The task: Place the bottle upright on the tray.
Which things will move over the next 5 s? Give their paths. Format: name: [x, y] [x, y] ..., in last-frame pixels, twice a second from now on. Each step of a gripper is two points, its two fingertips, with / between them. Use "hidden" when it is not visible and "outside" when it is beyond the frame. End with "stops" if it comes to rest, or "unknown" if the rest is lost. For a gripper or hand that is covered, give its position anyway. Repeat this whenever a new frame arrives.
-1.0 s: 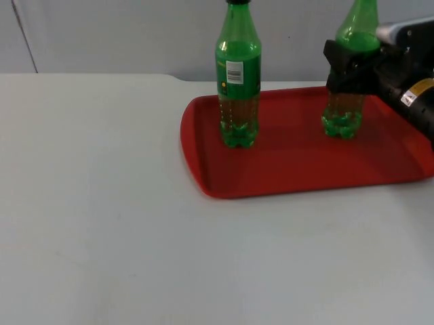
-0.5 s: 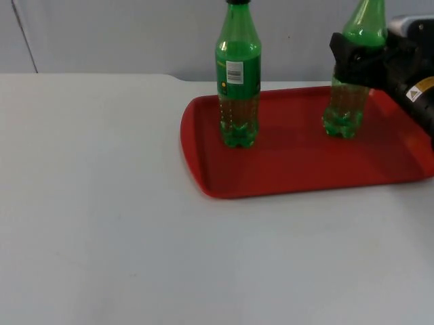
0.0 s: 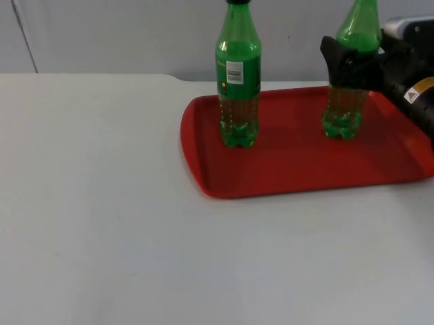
robot's right gripper: [332, 46]/[375, 40] [314, 60]/[355, 50] [337, 66]/[383, 57] [385, 100]/outside outside outside outside outside stops

